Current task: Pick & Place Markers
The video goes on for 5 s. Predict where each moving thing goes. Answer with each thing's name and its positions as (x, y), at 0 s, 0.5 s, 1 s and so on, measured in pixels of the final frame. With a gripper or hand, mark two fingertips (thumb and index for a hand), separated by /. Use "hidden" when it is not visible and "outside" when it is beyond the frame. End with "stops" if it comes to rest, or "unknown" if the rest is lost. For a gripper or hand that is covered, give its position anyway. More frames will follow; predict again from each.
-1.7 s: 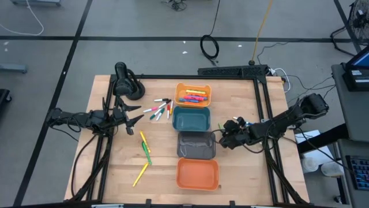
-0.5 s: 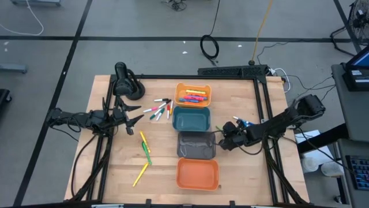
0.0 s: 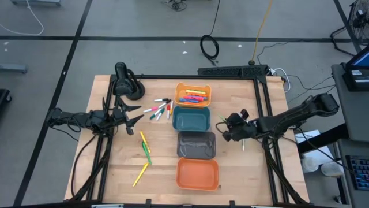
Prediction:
light green capped marker: (227, 124) (211, 121) (196, 119) (193, 121) (193, 124) (193, 125) (193, 127) stops
robot's right gripper: (224, 119)/(224, 119) (208, 119)/(208, 118) (194, 115)/(194, 114) (189, 117)/(189, 116) (189, 118)/(189, 115) (218, 122)/(220, 119) (238, 134)/(241, 132) (242, 136)/(245, 134) (240, 136)/(243, 135) stops

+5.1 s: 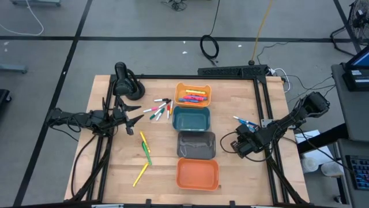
green capped marker: hidden hidden hidden hidden (234, 138) (229, 129) (216, 124) (204, 121) (193, 120) stops
robot's right gripper: (240, 136)/(241, 136) (240, 136)/(241, 136) (240, 137)/(240, 136) (236, 135)/(237, 134) (228, 134)/(229, 133) (225, 127)/(225, 126) (213, 120)/(213, 120) (201, 116)/(201, 115) (185, 118)/(185, 117) stops

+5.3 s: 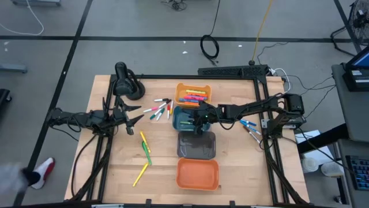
black capped grey marker: (253, 135) (253, 135) (253, 135) (253, 135) (253, 135) (252, 136) (251, 137) (247, 139) (231, 134) (216, 129) (206, 113)
person's hand: outside (70, 75)/(74, 79) (119, 20)/(121, 25) outside outside outside outside outside outside outside outside
robot's right gripper: (187, 119)/(188, 116) (218, 113)/(220, 110) (237, 130)/(239, 128) (243, 130)/(246, 129) (245, 128)/(248, 127) (244, 133)/(247, 132) (242, 133)/(245, 132) (242, 132)/(243, 132) (219, 128)/(219, 128) (209, 126)/(209, 125) (205, 109)/(205, 108)

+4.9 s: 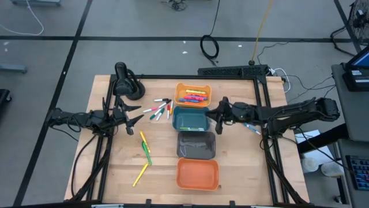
black capped grey marker: (209, 117) (197, 109) (186, 116) (187, 118) (188, 122) stops
dark blue capped marker: (244, 121) (244, 121) (244, 121) (244, 121) (244, 121) (244, 121) hidden hidden hidden (229, 118) (212, 107)
light blue capped marker: (250, 128) (250, 128) (250, 128) (250, 128) (250, 128) (250, 128) (250, 128) (250, 128) (250, 128) (221, 145) (215, 147)
robot's right gripper: (206, 112)/(206, 111) (191, 104)/(191, 104) (181, 116)/(181, 116) (186, 116)/(187, 115) (186, 117)/(187, 114) (203, 115)/(204, 113) (229, 115)/(231, 113) (233, 117)/(237, 114) (233, 117)/(235, 116) (221, 110)/(222, 110) (210, 99)/(210, 99)

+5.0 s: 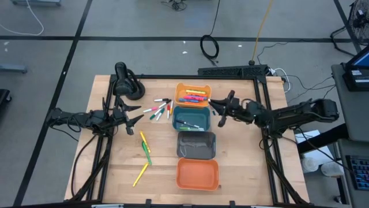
green capped marker: (192, 128) (192, 128) (192, 128) (192, 126) (193, 123) (193, 118) stops
black capped grey marker: (188, 124) (188, 124) (188, 121) (190, 119) (192, 117) stops
dark blue capped marker: (212, 107) (202, 115) (192, 123) (188, 128) stops
light blue capped marker: (215, 147) (215, 147) (215, 147) (215, 147) (215, 147) (215, 147) (215, 147) (224, 151) (232, 155) (232, 160) (231, 160)
robot's right gripper: (210, 99)/(210, 99) (192, 111)/(192, 110) (188, 115)/(188, 113) (211, 130)/(212, 125) (223, 134)/(224, 130) (221, 134)/(221, 130) (217, 135)/(217, 133) (210, 142)/(210, 142) (214, 144)/(214, 144) (226, 160)/(226, 156) (230, 159)/(230, 154)

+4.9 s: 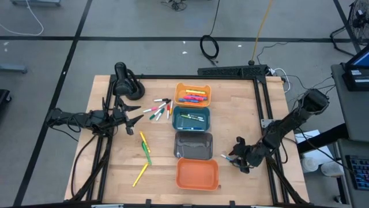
light blue capped marker: (231, 161) (232, 159) (233, 157) (229, 139) (216, 125) (194, 120) (195, 121) (196, 123) (196, 124) (195, 125) (195, 127)
robot's right gripper: (230, 161)/(229, 155) (232, 153)/(232, 149) (231, 148)/(231, 147) (224, 137)/(224, 136) (211, 123)/(211, 122) (187, 117)/(187, 116) (187, 119)/(188, 118) (197, 117)/(197, 116) (196, 118)/(197, 116) (198, 120)/(198, 115) (220, 118)/(220, 114)

